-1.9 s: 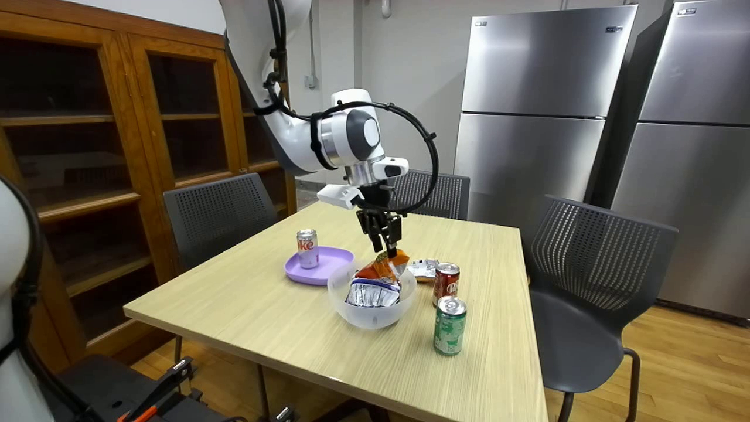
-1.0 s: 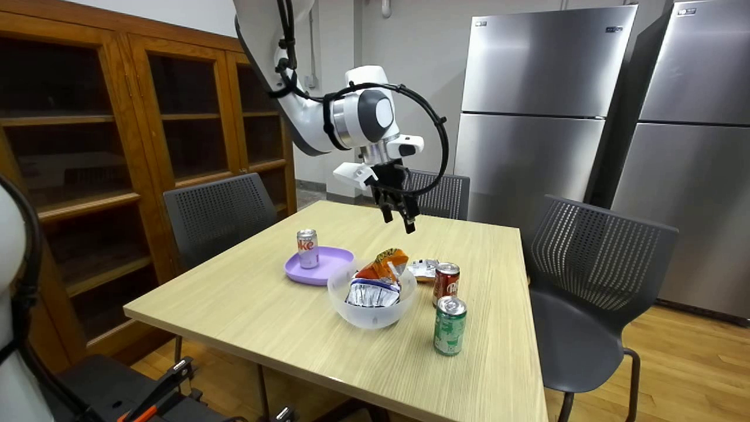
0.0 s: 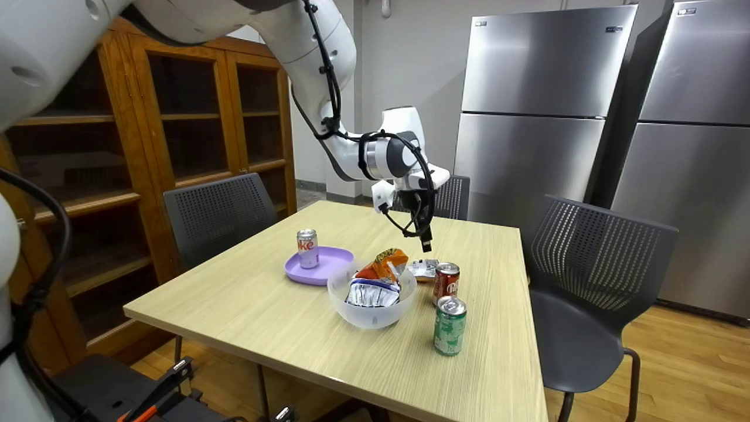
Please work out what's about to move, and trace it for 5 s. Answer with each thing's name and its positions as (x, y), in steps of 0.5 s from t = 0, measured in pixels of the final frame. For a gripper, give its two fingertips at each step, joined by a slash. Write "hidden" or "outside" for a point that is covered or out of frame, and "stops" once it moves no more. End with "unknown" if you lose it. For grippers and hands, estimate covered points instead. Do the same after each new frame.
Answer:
silver and orange snack packet: (424, 271) (424, 271) (424, 271) (424, 271) (424, 271) (425, 270) (426, 263) (427, 245) (421, 225) (406, 217) (392, 221)
gripper: (429, 251)/(420, 235) (426, 259)/(423, 243) (423, 264)/(422, 248) (424, 267)/(425, 252) (428, 268)/(429, 260) (430, 264)/(430, 263) (430, 260)/(430, 260) (431, 239)/(431, 239) (425, 219)/(425, 219) (408, 209)/(408, 209) (395, 214)/(395, 214)

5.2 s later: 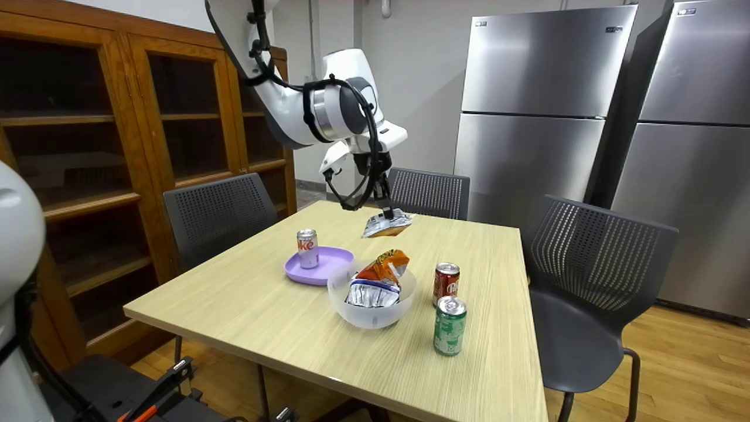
silver and orange snack packet: (387, 224) (381, 232) (375, 245) (369, 255) (363, 270) (364, 275) (365, 279) stops
gripper: (390, 217)/(390, 217) (384, 223)/(384, 223) (376, 237)/(376, 237) (370, 247)/(370, 247) (365, 259)/(365, 259) (365, 267)/(365, 267) (367, 271)/(367, 271) (368, 273)/(368, 273) (368, 275)/(368, 274) (370, 275)/(366, 264) (374, 262)/(368, 245)

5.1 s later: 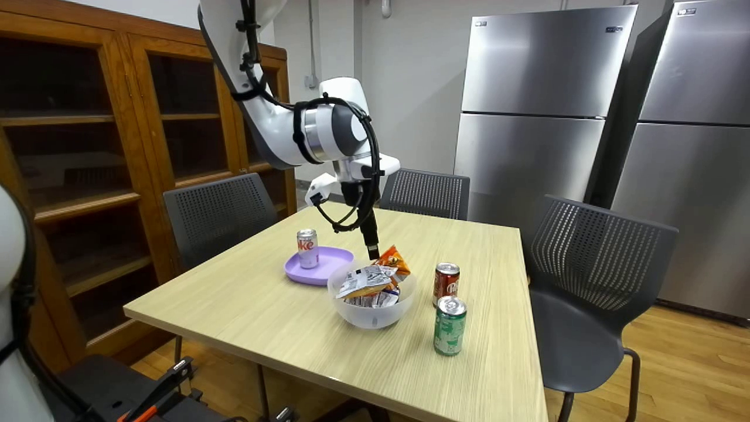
dark red soda can: (445, 286) (445, 286) (445, 286) (445, 286) (445, 286) (445, 286) (445, 286) (445, 286) (445, 282) (443, 272) (433, 248)
gripper: (376, 258)/(370, 242) (393, 247)/(387, 230) (420, 251)/(412, 234) (442, 264)/(433, 246) (450, 269)/(440, 252) (453, 274)/(443, 258) (454, 279)/(444, 264) (453, 282)/(445, 271) (453, 281)/(446, 271) (450, 267)/(443, 256) (441, 242)/(433, 233)

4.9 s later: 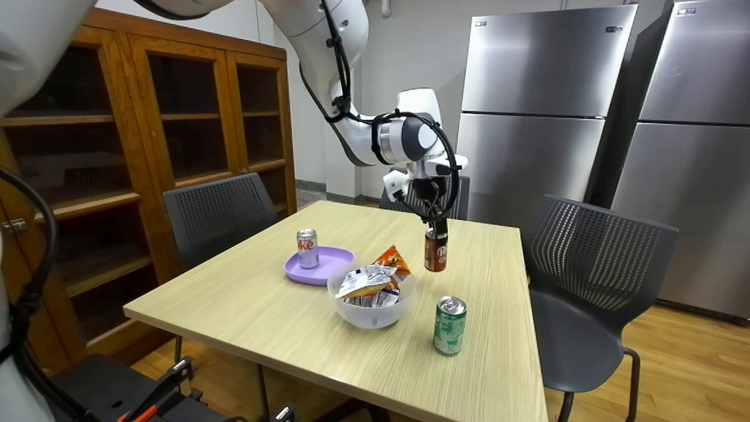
dark red soda can: (436, 250) (411, 241) (386, 231) (361, 223) (345, 229) (337, 238) (335, 244) stops
gripper: (442, 246)/(435, 236) (423, 226)/(415, 217) (393, 217)/(383, 209) (369, 217)/(357, 211) (354, 223)/(340, 217) (347, 232)/(333, 226) (344, 236)/(330, 232) (344, 238)/(329, 233) (349, 229)/(327, 222) (364, 212)/(342, 206) (392, 208)/(370, 200)

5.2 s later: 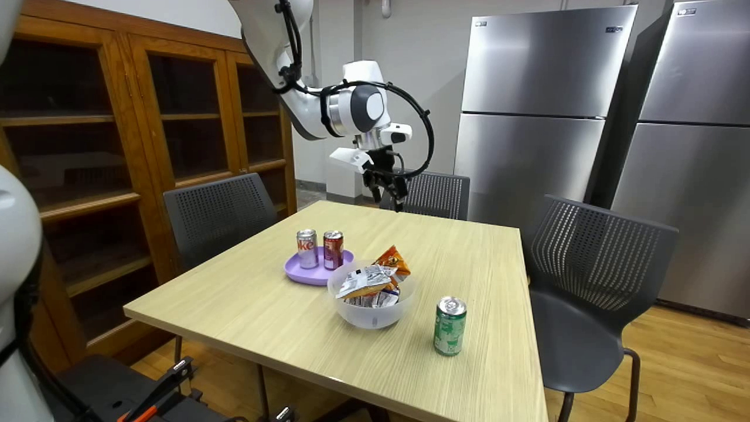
gripper: (400, 210)/(379, 203) (420, 226)/(399, 217) (436, 244)/(416, 233) (451, 260)/(432, 246) (460, 282)/(439, 266) (457, 302)/(437, 282) (459, 315)/(440, 294) (454, 321)/(440, 297) (455, 324)/(443, 299) (455, 326)/(445, 301) (453, 324)/(447, 307)

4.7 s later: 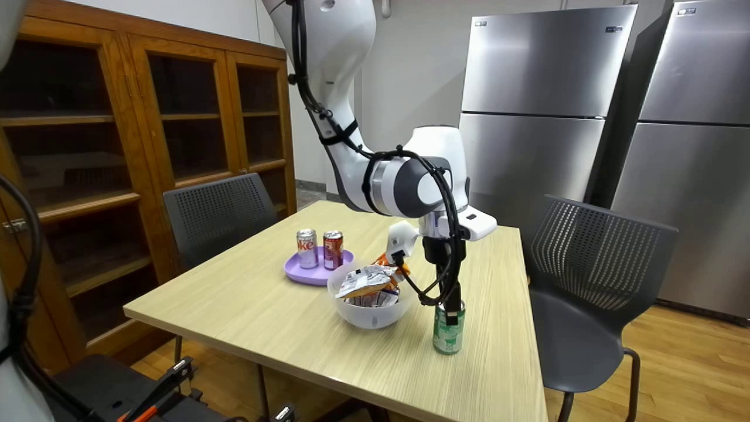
green soda can: (449, 326) (450, 324) (454, 305) (454, 269) (437, 240) (404, 224) (372, 220) (351, 223) (335, 227) (323, 236) (316, 243)
gripper: (453, 325)/(446, 307) (453, 324)/(447, 307) (461, 307)/(452, 291) (461, 268)/(450, 254) (446, 235)/(434, 224) (410, 220)/(396, 211) (380, 215)/(364, 209) (359, 216)/(340, 211) (345, 219)/(324, 216) (335, 227)/(314, 225) (327, 235)/(305, 234)

